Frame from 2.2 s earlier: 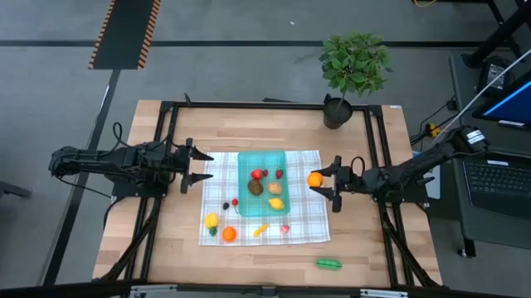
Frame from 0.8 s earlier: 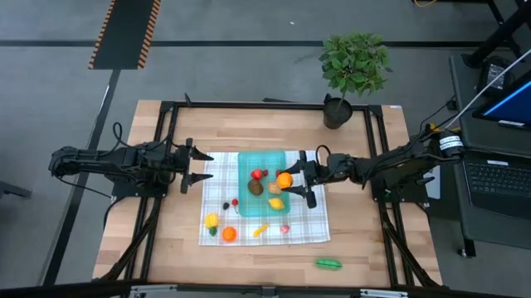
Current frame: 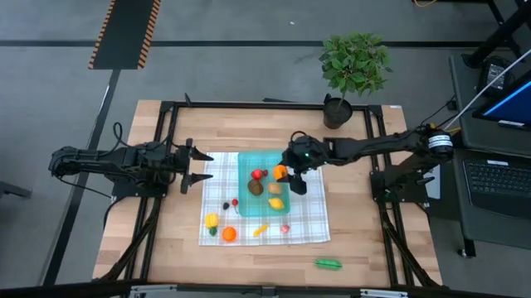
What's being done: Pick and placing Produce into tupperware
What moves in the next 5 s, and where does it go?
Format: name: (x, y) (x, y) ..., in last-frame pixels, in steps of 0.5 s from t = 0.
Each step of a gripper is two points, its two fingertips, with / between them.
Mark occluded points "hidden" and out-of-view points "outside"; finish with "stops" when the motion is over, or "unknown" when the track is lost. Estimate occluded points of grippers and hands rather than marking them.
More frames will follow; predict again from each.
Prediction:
orange toy fruit: (280, 172) (268, 163) (269, 160) (269, 162) (272, 163) (275, 161) stops
robot's left gripper: (214, 160)/(213, 176) (213, 162)/(212, 177) (213, 162)/(212, 177) (213, 162)/(212, 177) (213, 162)/(212, 177) (213, 162)/(212, 178) (212, 163)/(211, 178) (212, 163)/(211, 178) (212, 163)/(211, 178) (217, 166)/(215, 182) (223, 180)/(217, 196)
robot's right gripper: (278, 180)/(278, 168) (266, 171)/(267, 159) (267, 167)/(268, 157) (268, 170)/(269, 159) (268, 172)/(269, 159) (268, 170)/(269, 156) (278, 173)/(278, 157) (289, 168)/(292, 151) (289, 167)/(292, 150) (288, 167)/(292, 150) (287, 170)/(290, 155)

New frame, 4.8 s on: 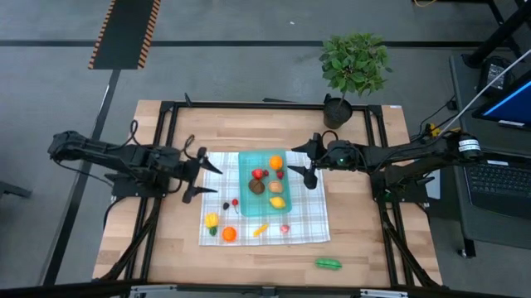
robot's left gripper: (223, 175)/(218, 191) (224, 190)/(215, 204) (216, 208)/(204, 217) (218, 216)/(205, 225) (218, 219)/(205, 229) (219, 213)/(207, 222) (218, 215)/(206, 225) (218, 219)/(209, 227) stops
robot's right gripper: (288, 166)/(292, 151) (285, 172)/(288, 157) (281, 174)/(284, 159) (278, 174)/(282, 159) (278, 174)/(281, 159) (278, 177)/(281, 161) stops

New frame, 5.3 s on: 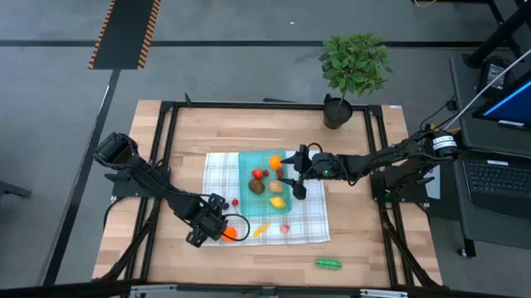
yellow toy pineapple: hidden hidden hidden hidden hidden hidden (216, 221) (219, 212) (219, 200) (220, 187) (218, 180)
robot's left gripper: (218, 216)/(210, 230) (218, 215)/(210, 230) (218, 215)/(210, 230) (215, 216)/(207, 231) (214, 217)/(208, 231) (214, 219)/(208, 231) (211, 223)/(208, 231) (217, 212)/(214, 220) (221, 196)/(219, 205) (225, 183)/(224, 193) (225, 175)/(224, 185)
robot's right gripper: (278, 179)/(280, 163) (278, 179)/(280, 163) (278, 179)/(280, 163) (278, 179)/(280, 163) (278, 179)/(280, 163) (278, 179)/(280, 163) (278, 179)/(280, 163) (278, 179)/(280, 163) (278, 179)/(280, 163) (280, 181)/(281, 163) (307, 189)/(304, 170)

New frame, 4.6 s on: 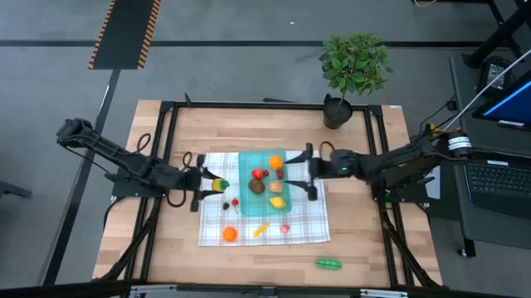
yellow toy pineapple: (220, 185) (218, 179) (218, 170) (219, 161) (226, 156) (244, 151) (254, 155) (252, 156) (253, 159) stops
robot's left gripper: (225, 181)/(224, 191) (225, 174)/(224, 184) (224, 169)/(224, 179) (223, 157)/(225, 166) (231, 150)/(233, 159) (248, 148)/(250, 157) (256, 153)/(258, 161) (253, 155)/(254, 163) (255, 159)/(257, 167) stops
robot's right gripper: (285, 181)/(285, 164) (308, 190)/(304, 172) stops

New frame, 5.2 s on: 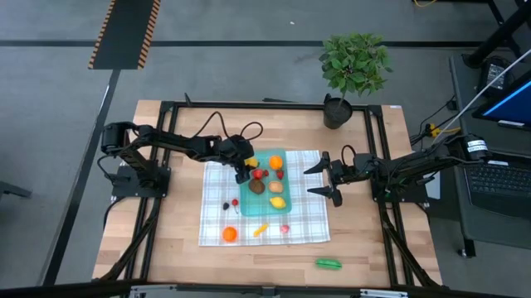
orange toy fruit: (276, 162) (271, 159) (265, 161) stops
robot's left gripper: (252, 157)/(255, 168) (248, 155)/(252, 168) (261, 158)/(262, 173) (254, 166)/(252, 183) (235, 174)/(233, 192) (230, 182)/(227, 200) (224, 185)/(223, 203) stops
robot's right gripper: (307, 190)/(304, 174) (307, 190)/(304, 174) (307, 190)/(304, 174) (307, 190)/(304, 174) (307, 190)/(304, 174) (313, 195)/(307, 177) (322, 211)/(316, 193) (328, 224)/(324, 205) (328, 248)/(329, 229) (324, 276)/(328, 257) (324, 286)/(327, 266)

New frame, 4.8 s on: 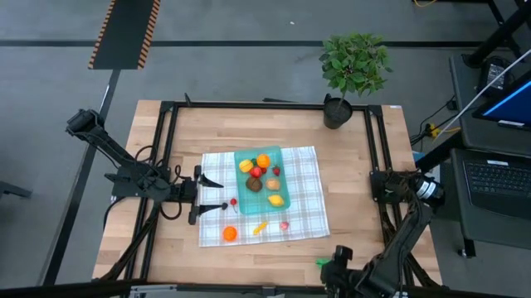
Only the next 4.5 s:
robot's right gripper: (323, 285)/(326, 265) (323, 288)/(326, 268) (320, 286)/(324, 266) (327, 273)/(333, 255) (328, 272)/(335, 254) (325, 270)/(331, 253) (325, 270)/(331, 253) (325, 270)/(331, 253) (326, 267)/(329, 258) (326, 266)/(329, 258)

